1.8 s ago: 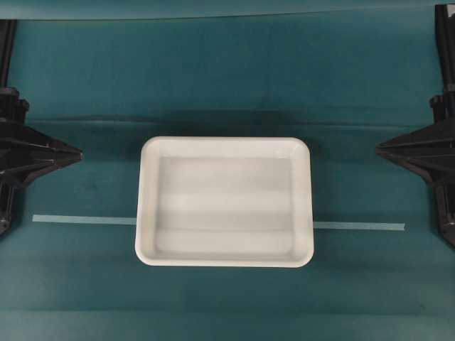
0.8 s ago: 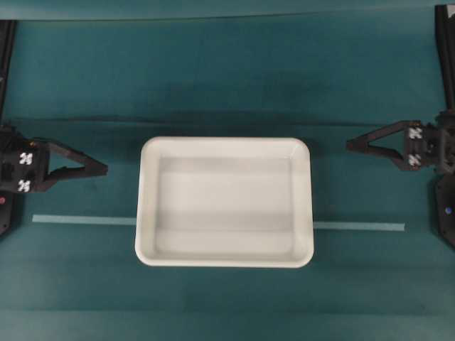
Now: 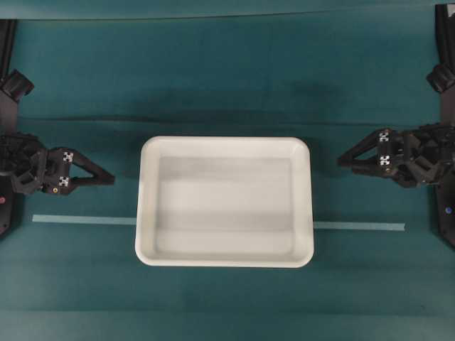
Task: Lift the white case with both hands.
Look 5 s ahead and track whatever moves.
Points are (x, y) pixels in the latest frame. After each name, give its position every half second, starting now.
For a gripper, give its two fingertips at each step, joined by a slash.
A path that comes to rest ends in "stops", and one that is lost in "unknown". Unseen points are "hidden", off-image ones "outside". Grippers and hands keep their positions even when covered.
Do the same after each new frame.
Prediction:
white rectangular case: (225, 201) (225, 201) (225, 201) (225, 201) (225, 201) (225, 201) (225, 201) (225, 201) (227, 200) (228, 194) (233, 181)
robot's left gripper: (121, 182)/(124, 182) (110, 184)/(128, 189) (118, 187)/(136, 191) (128, 188)/(148, 193) (139, 188)/(158, 193) (140, 188)/(160, 193) (150, 189)/(171, 194) (152, 192)/(160, 194) (151, 194)/(154, 194) (153, 187)/(157, 187) (144, 172)/(147, 170)
robot's right gripper: (332, 159)/(350, 167) (325, 166)/(346, 173) (306, 181)/(330, 186) (293, 180)/(318, 186) (293, 187)/(313, 195) (291, 184)/(310, 193) (289, 182)/(310, 191) (294, 185)/(305, 189) (298, 185)/(303, 187) (301, 177)/(306, 179) (315, 160)/(320, 163)

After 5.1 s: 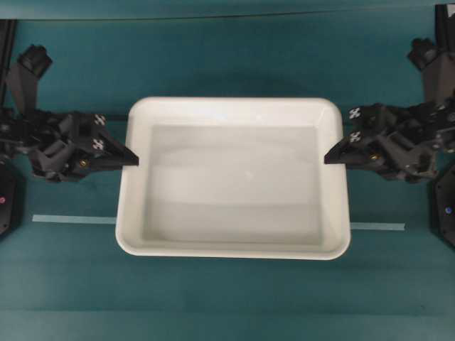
white rectangular case: (234, 178) (238, 155) (246, 128) (249, 112) (249, 114) (249, 133) (247, 157) (245, 180) (238, 192) (228, 197) (223, 198)
robot's left gripper: (143, 167)/(146, 166) (138, 141)/(140, 139) (126, 105)/(128, 102) (116, 94)/(117, 90) (118, 96)/(120, 93) (132, 116)/(135, 113) (147, 153)/(150, 152) (149, 175)/(152, 175) (149, 186)/(152, 186) (137, 191)/(140, 190) (134, 192)/(137, 192)
robot's right gripper: (320, 157)/(325, 160) (336, 134)/(340, 139) (368, 93)/(371, 100) (380, 83)/(383, 90) (376, 87)/(379, 95) (361, 108)/(365, 113) (337, 150)/(342, 153) (332, 169)/(337, 171) (320, 175)/(325, 176) (308, 181)/(313, 182) (300, 184)/(305, 185)

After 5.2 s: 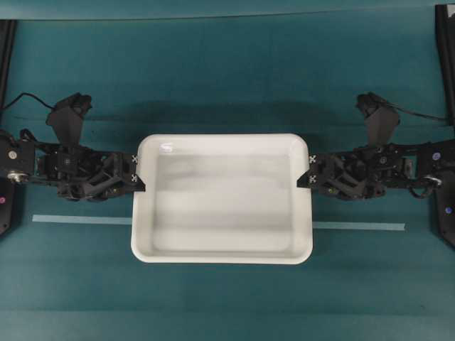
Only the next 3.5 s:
robot's left gripper: (136, 192)/(139, 192) (139, 191)/(142, 191) (142, 191)/(144, 191) (128, 192)/(153, 189) (129, 184)/(158, 182) (129, 156)/(144, 167) (104, 142)/(110, 168) (76, 125)/(69, 172)
robot's right gripper: (301, 182)/(306, 184) (303, 184)/(308, 185) (303, 184)/(308, 185) (297, 183)/(324, 188) (296, 175)/(322, 179) (303, 161)/(325, 150) (323, 153)/(334, 124) (381, 159)/(379, 111)

